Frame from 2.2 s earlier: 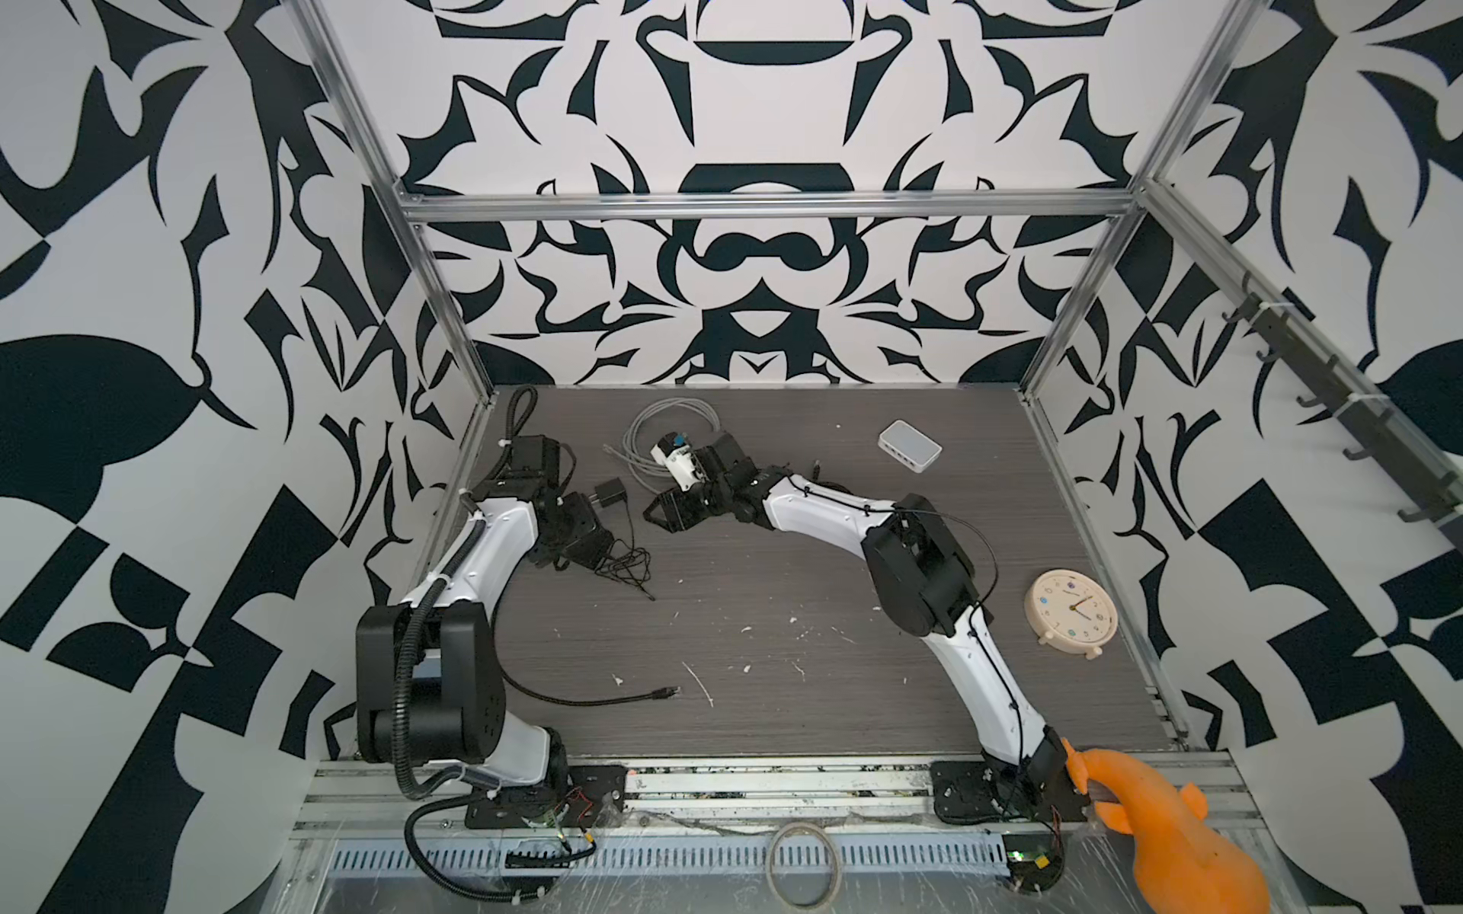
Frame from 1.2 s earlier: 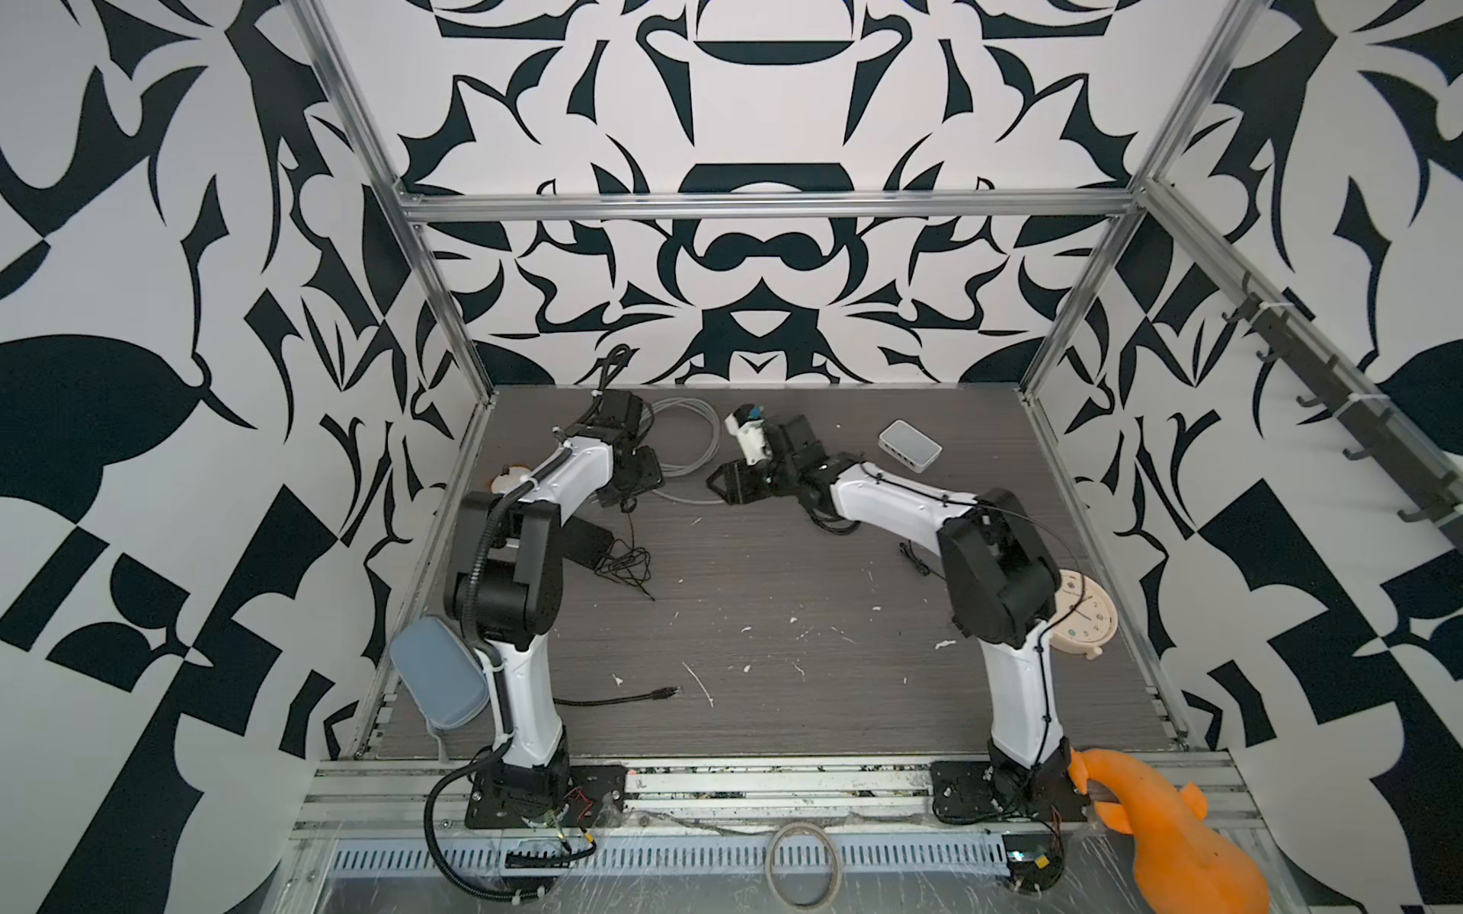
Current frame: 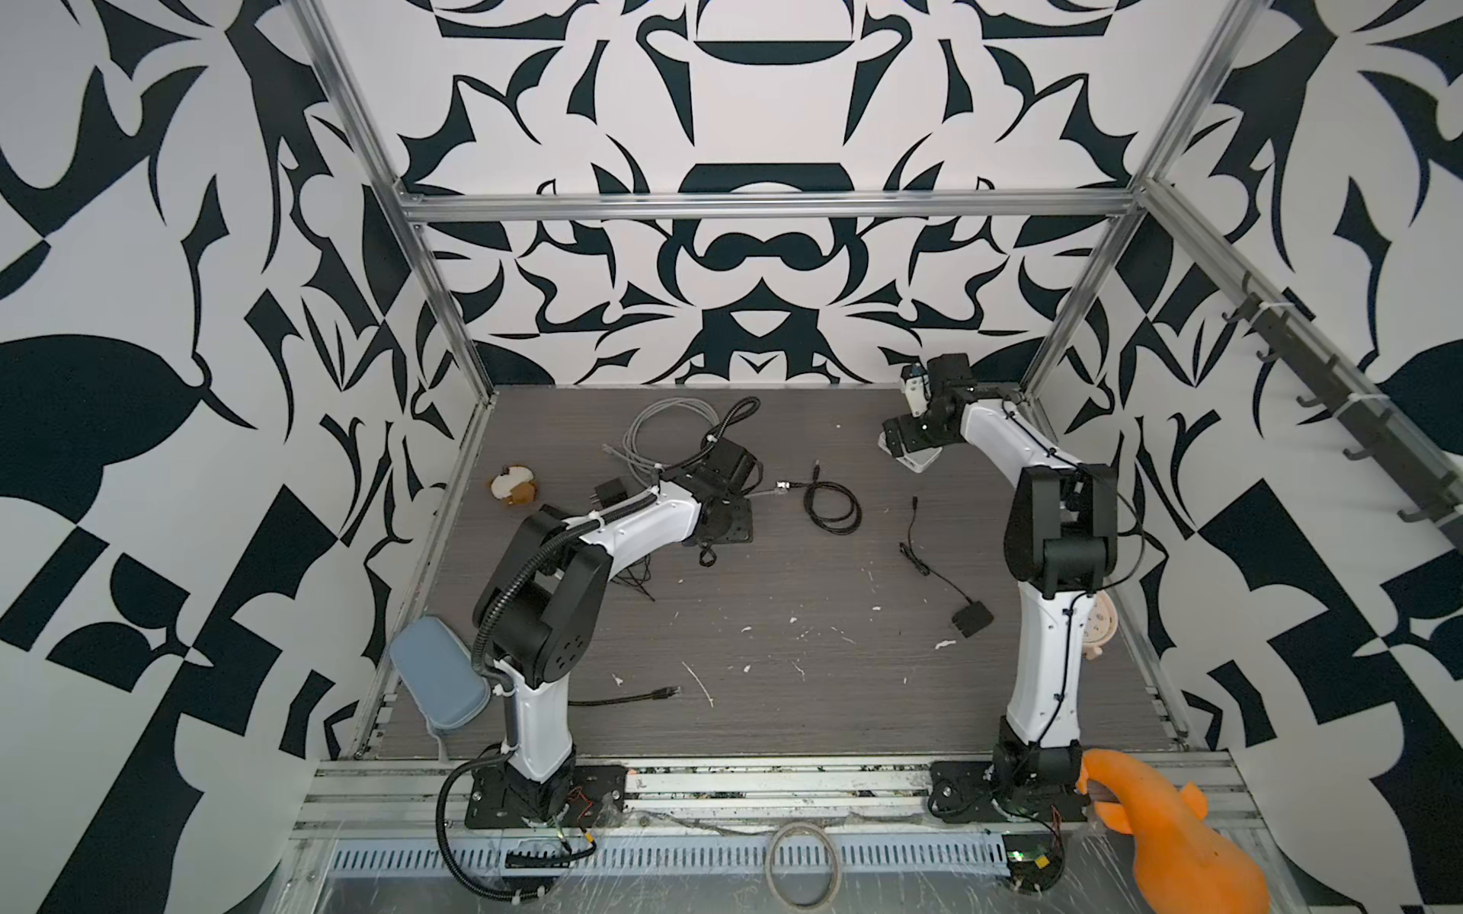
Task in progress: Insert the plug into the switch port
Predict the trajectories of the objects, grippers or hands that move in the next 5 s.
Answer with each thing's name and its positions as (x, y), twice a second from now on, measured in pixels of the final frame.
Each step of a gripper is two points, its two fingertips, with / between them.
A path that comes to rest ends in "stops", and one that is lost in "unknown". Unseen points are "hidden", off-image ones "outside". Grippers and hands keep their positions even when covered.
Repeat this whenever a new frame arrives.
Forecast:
small white network switch: (910, 446) (910, 446) (908, 453) (858, 502) (809, 565) (818, 576) stops
black power adapter with thin cord: (946, 585) (946, 585) (946, 585) (946, 585) (946, 585) (946, 585) (946, 585) (942, 586) (927, 591) (911, 606) (910, 606)
robot's left gripper: (704, 528)/(740, 526) (700, 538)/(737, 536) (699, 537)/(736, 535) (694, 536)/(733, 532) (678, 539)/(716, 532) (690, 534)/(723, 529) (755, 543)/(783, 542) (751, 540)/(780, 539) (754, 520)/(783, 522) (737, 517)/(766, 522) (731, 527)/(760, 530)
robot's right gripper: (889, 443)/(934, 432) (892, 454)/(930, 436) (894, 464)/(918, 452) (862, 489)/(890, 475) (804, 592)/(830, 570) (831, 530)/(865, 516) (909, 512)/(928, 514) (910, 506)/(911, 507) (855, 517)/(855, 517) (861, 605)/(861, 605) (820, 558)/(832, 546)

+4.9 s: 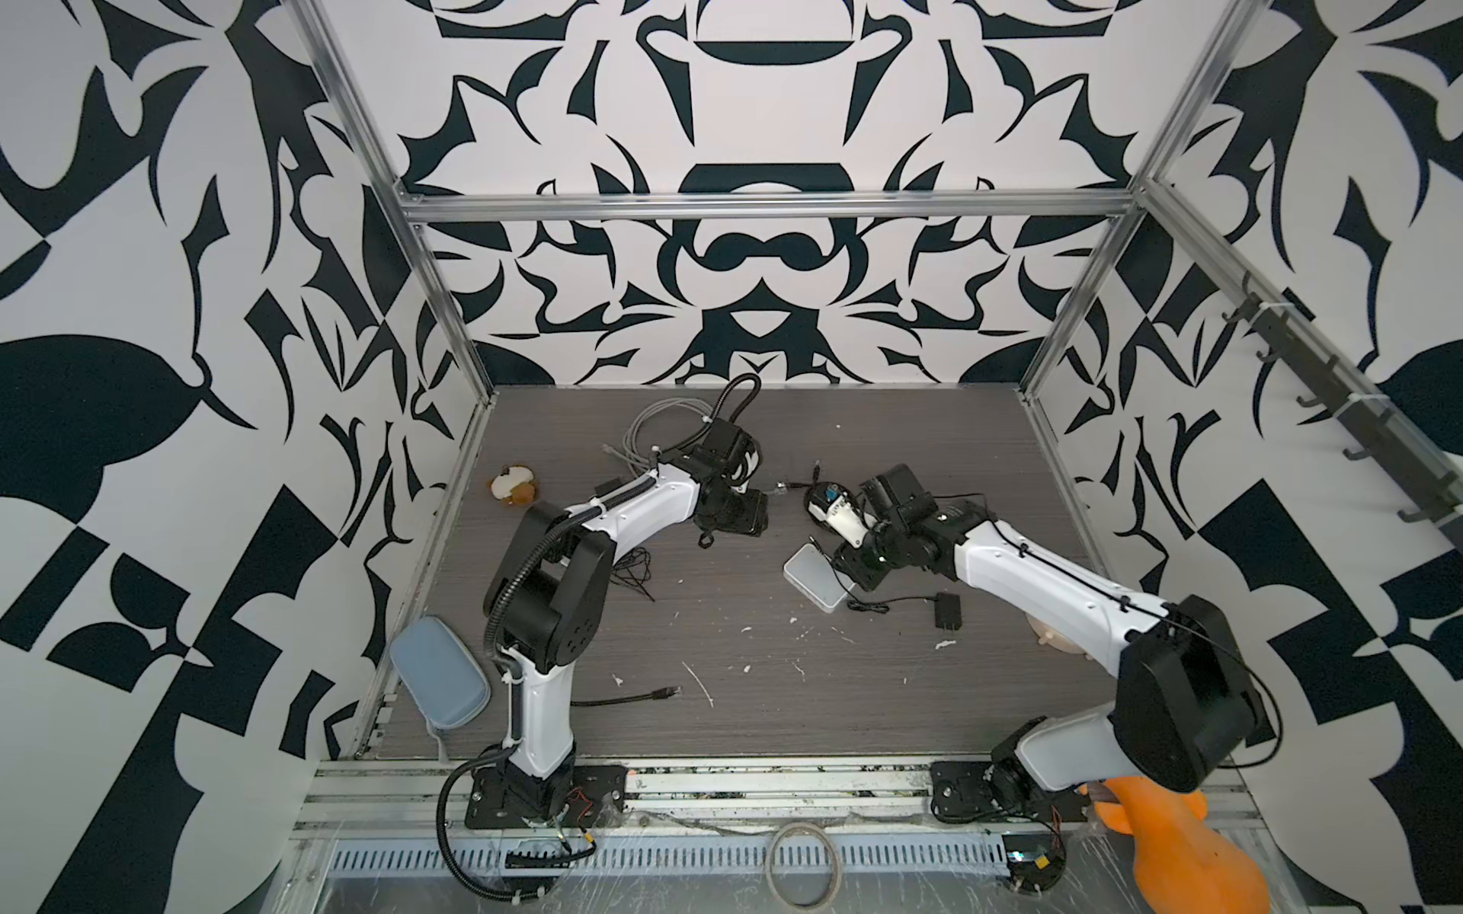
black power adapter with thin cord: (910, 606) (910, 606) (910, 606) (912, 609) (925, 626) (926, 631) (923, 627) stops
robot's left gripper: (735, 520)/(764, 523) (729, 527)/(758, 530) (730, 523)/(759, 525) (741, 528)/(769, 528) (757, 535)/(785, 534) (775, 538)/(802, 535) (785, 533)/(811, 531) (784, 536)/(810, 536) (769, 539)/(795, 540) (769, 547)/(790, 550) (781, 547)/(797, 553)
robot's right gripper: (832, 566)/(844, 554) (814, 555)/(824, 545) (815, 555)/(823, 548) (826, 557)/(827, 557) (866, 602)/(866, 602) (856, 610)/(856, 610) (856, 602)/(856, 601) (851, 597)/(851, 597) (848, 596)/(848, 596) stops

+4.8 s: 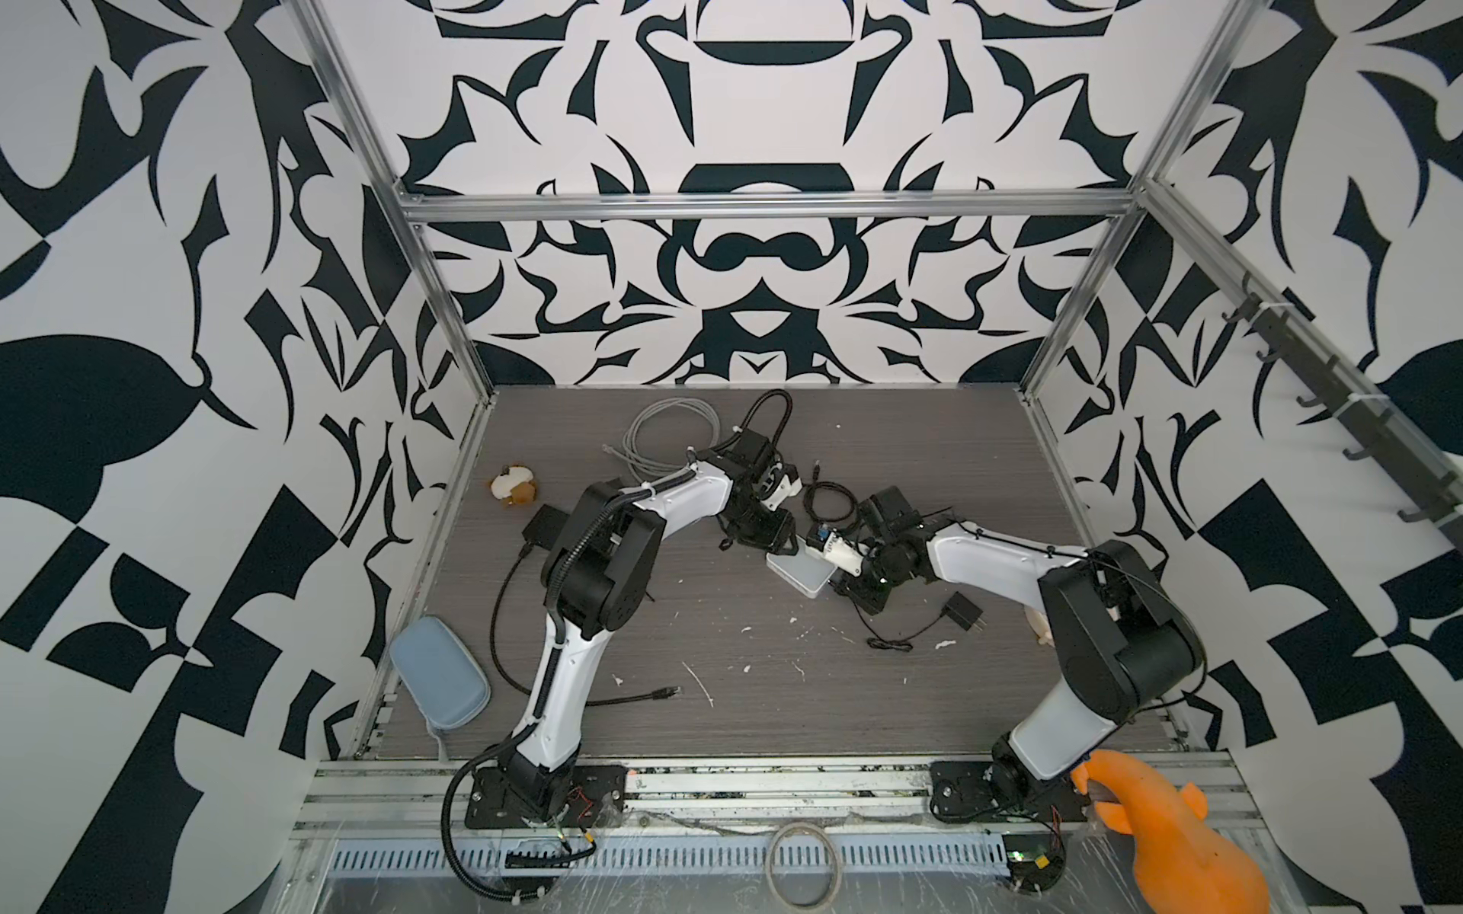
robot's left gripper: (779, 548)/(797, 553) (781, 548)/(795, 554) (782, 547)/(796, 553) (783, 548)/(796, 554) (784, 549)/(797, 555) (773, 545)/(794, 550) (734, 521)/(763, 522) (713, 519)/(743, 517) (707, 523)/(738, 522) (688, 498)/(721, 497) (685, 501)/(718, 500)
robot's right gripper: (839, 591)/(839, 590) (838, 591)/(838, 591) (838, 586)/(838, 585) (837, 588)/(837, 588) (834, 586)/(834, 586) (832, 541)/(841, 529) (829, 516)/(851, 505) (814, 474)/(834, 475) (813, 478)/(815, 478) (852, 430)/(853, 430) (809, 489)/(825, 493)

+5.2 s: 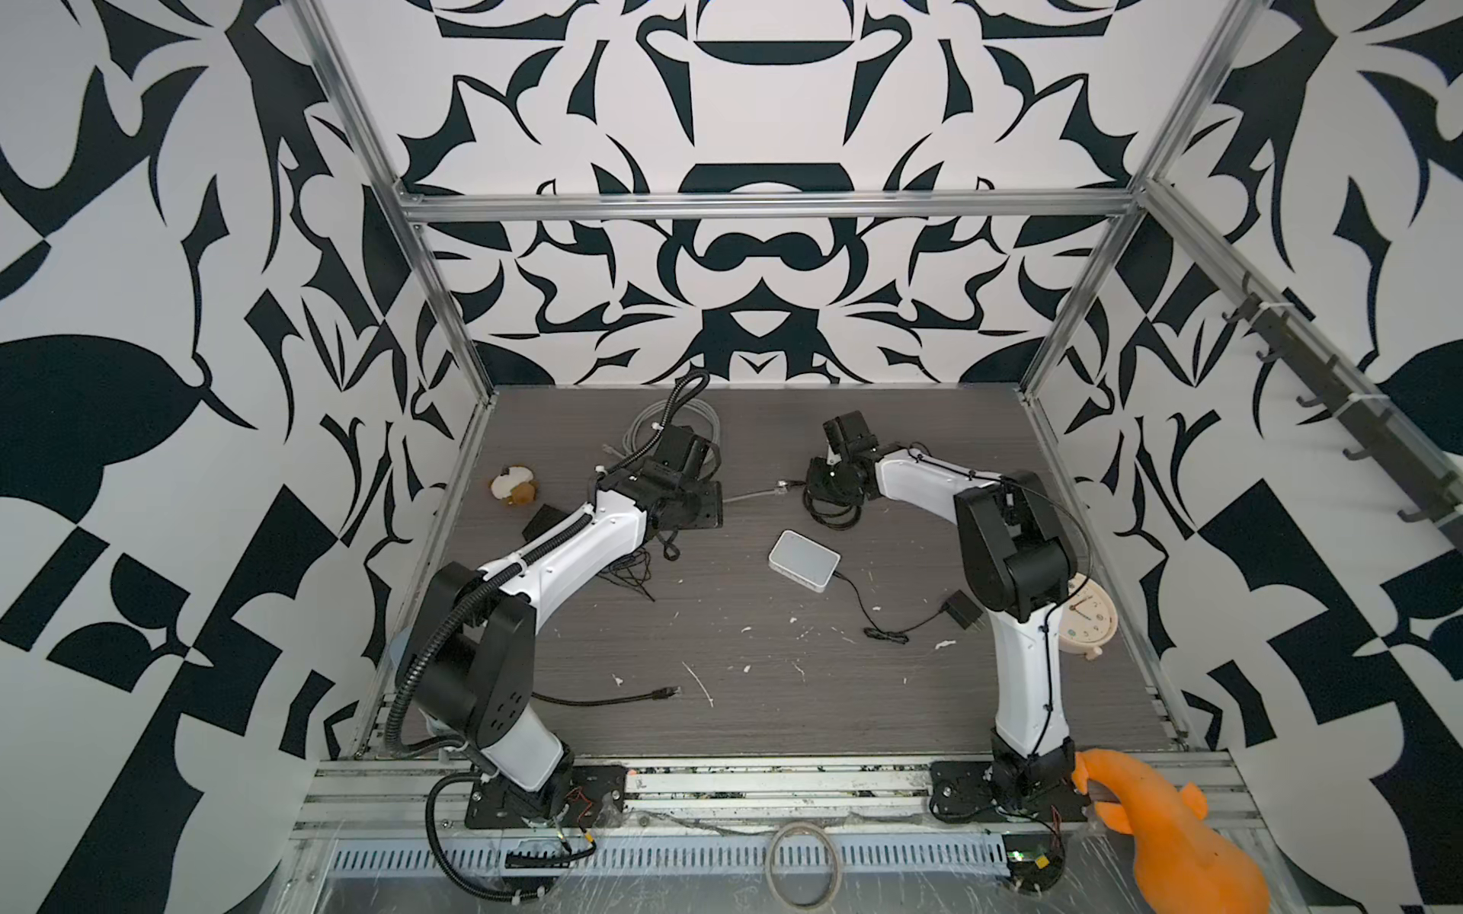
coiled black ethernet cable: (832, 503) (827, 494) (839, 478) (784, 585) (769, 606) (764, 612) (764, 612) (764, 613) (765, 617) (773, 619) (764, 610)
robot's left gripper: (685, 507)/(717, 505) (683, 515)/(716, 514) (683, 514)/(716, 513) (669, 506)/(703, 502) (666, 535)/(697, 532) (711, 568)/(728, 571) (730, 574)/(745, 576) (739, 578)/(744, 578) (766, 577)/(768, 578) (783, 575)/(785, 576) (782, 573)/(784, 574)
robot's right gripper: (809, 488)/(820, 491) (813, 484)/(813, 484) (821, 463)/(821, 463) (767, 566)/(767, 566) (740, 589)/(752, 591) (801, 536)/(816, 540) (810, 543)/(824, 546) (808, 549)/(823, 552) (792, 548)/(804, 548) stops

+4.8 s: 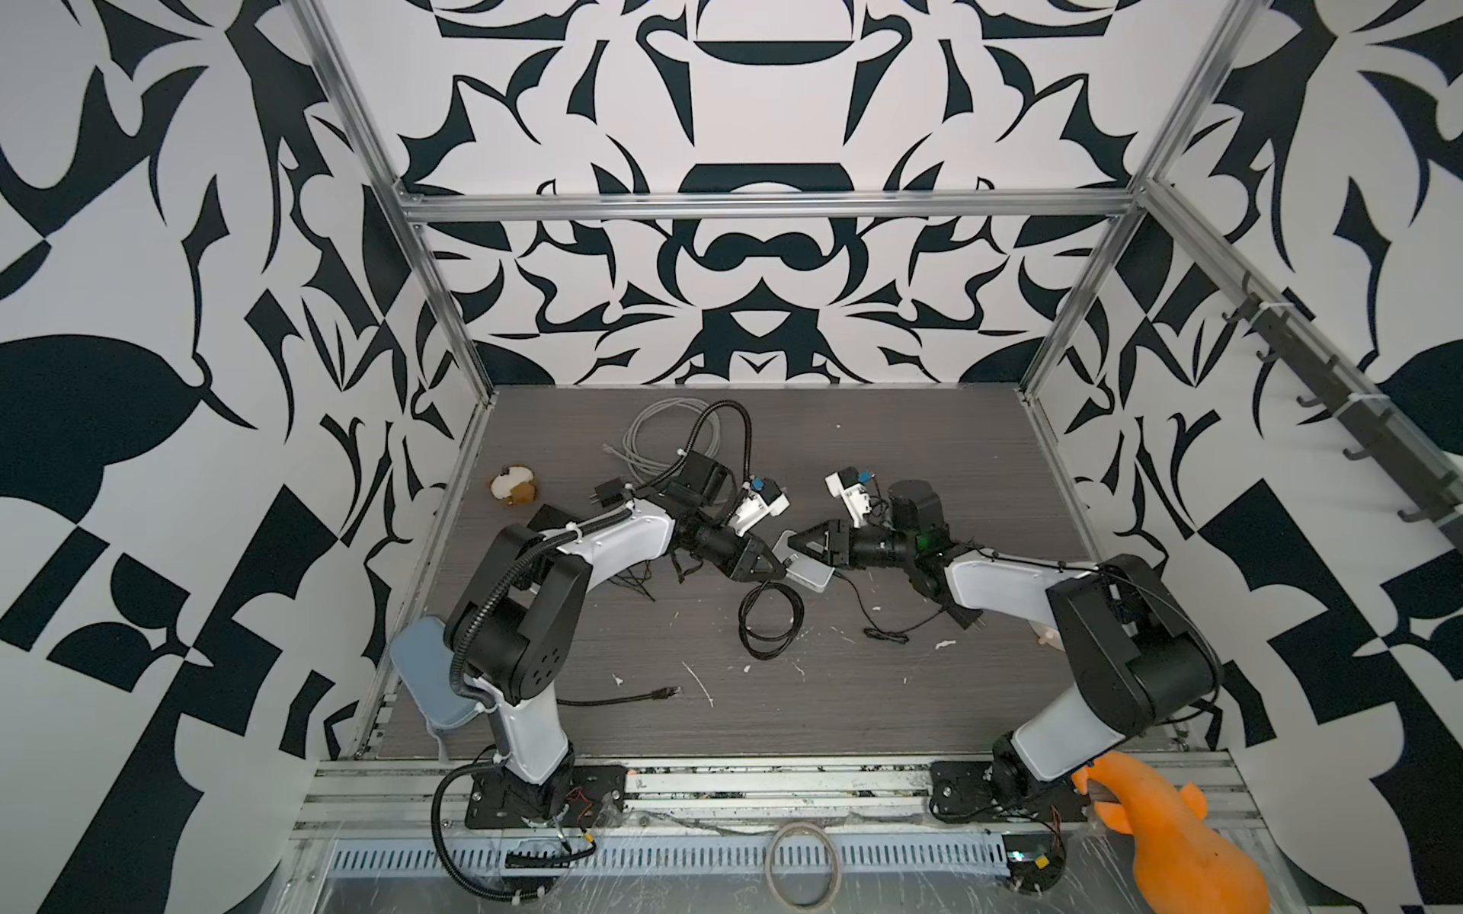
coiled black ethernet cable: (770, 617) (755, 599) (743, 582) stops
robot's left gripper: (782, 573)/(784, 574) (768, 557)/(771, 559) (754, 542)/(757, 545) (752, 528)/(754, 531) (758, 533)/(760, 536) (762, 535)/(765, 538) (760, 532)/(762, 535) (759, 535)/(761, 538) (758, 533)/(760, 536) (731, 519)/(749, 539) (750, 542)/(766, 559)
robot's right gripper: (791, 543)/(798, 545) (792, 544)/(800, 549) (793, 533)/(802, 544) (767, 524)/(774, 536) (765, 516)/(768, 523) (766, 520)/(767, 524) (768, 526)/(769, 528) (766, 529)/(771, 537) (767, 531)/(769, 533) (775, 530)/(776, 530) (762, 537)/(763, 536)

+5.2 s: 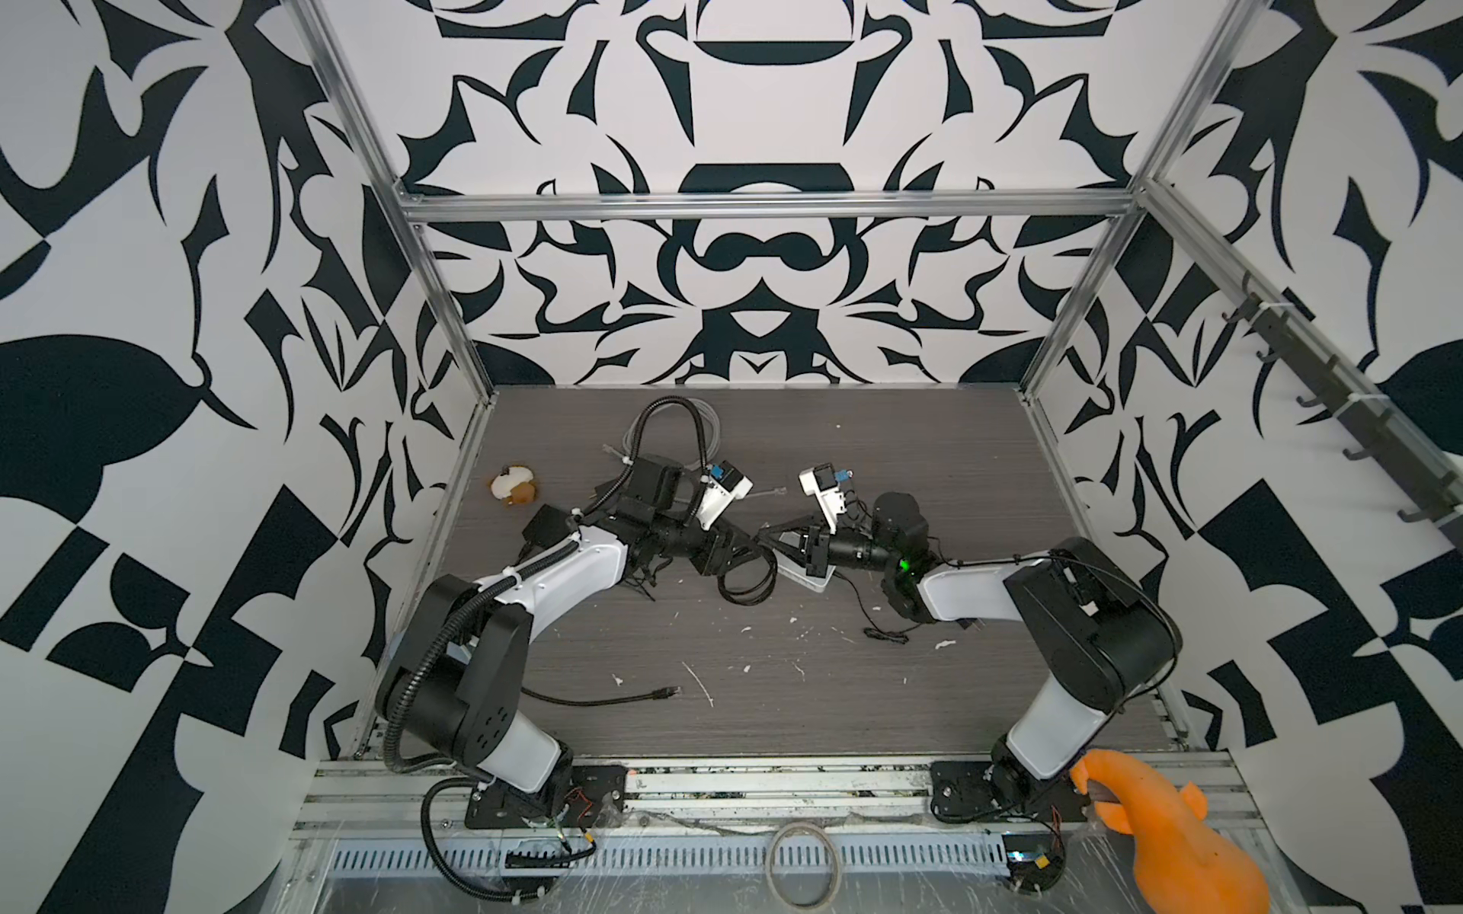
robot's right gripper: (762, 539)/(763, 538) (765, 543)/(765, 542) (788, 502)/(794, 501) (778, 526)/(786, 531) (772, 531)/(781, 537) (771, 535)/(771, 535) stops

